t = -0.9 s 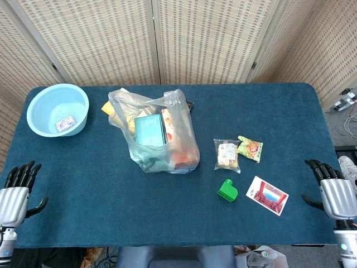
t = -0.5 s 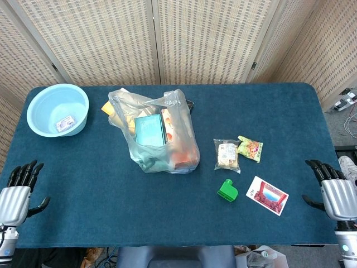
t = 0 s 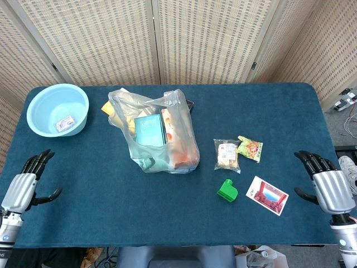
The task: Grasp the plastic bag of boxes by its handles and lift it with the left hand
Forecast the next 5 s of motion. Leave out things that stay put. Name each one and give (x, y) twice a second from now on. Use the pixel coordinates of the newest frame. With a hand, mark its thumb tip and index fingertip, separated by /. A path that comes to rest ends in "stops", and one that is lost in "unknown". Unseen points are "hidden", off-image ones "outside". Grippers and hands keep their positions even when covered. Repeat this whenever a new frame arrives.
translucent plastic bag of boxes: (157, 132) (157, 132) (157, 132) (157, 132) (161, 132) (163, 133) (164, 135) (163, 137) (162, 137) (160, 139) (159, 141)
left robot hand: (61, 189)/(54, 152) (79, 162)/(74, 126) (90, 132)/(105, 109) (104, 127)/(114, 109) (118, 123)/(127, 109) (123, 114)/(135, 110) (125, 111)/(139, 111) (120, 114)/(138, 113) (118, 108)/(140, 112) (126, 109)/(147, 117) (127, 107)/(148, 117)
right robot hand: (295, 189)/(295, 154) (269, 168)/(262, 132) (239, 137)/(228, 99) (224, 121)/(209, 82) (205, 112)/(189, 73) (177, 109)/(156, 74) (152, 112)/(129, 80) (146, 113)/(122, 78) (145, 113)/(120, 76) (136, 114)/(110, 76) (132, 116)/(105, 78)

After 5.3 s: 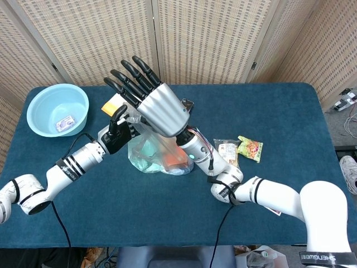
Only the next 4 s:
translucent plastic bag of boxes: (158, 141) (158, 142) (158, 142) (160, 142) (162, 140) (161, 139) (156, 140) (142, 143) (128, 138)
left robot hand: (125, 106)/(147, 116) (126, 107)/(147, 114) (124, 103)/(148, 111) (121, 97)/(149, 107) (121, 95)/(154, 100) (126, 102)/(154, 98) (133, 111)/(144, 100) (128, 101)/(134, 94) (115, 89)/(122, 80)
right robot hand: (132, 117)/(104, 79) (129, 119)/(101, 81) (130, 124)/(102, 89) (137, 132)/(111, 98) (161, 136)/(136, 104) (200, 142)/(177, 112) (245, 164)/(226, 131) (266, 180)/(253, 147) (275, 193)/(265, 159)

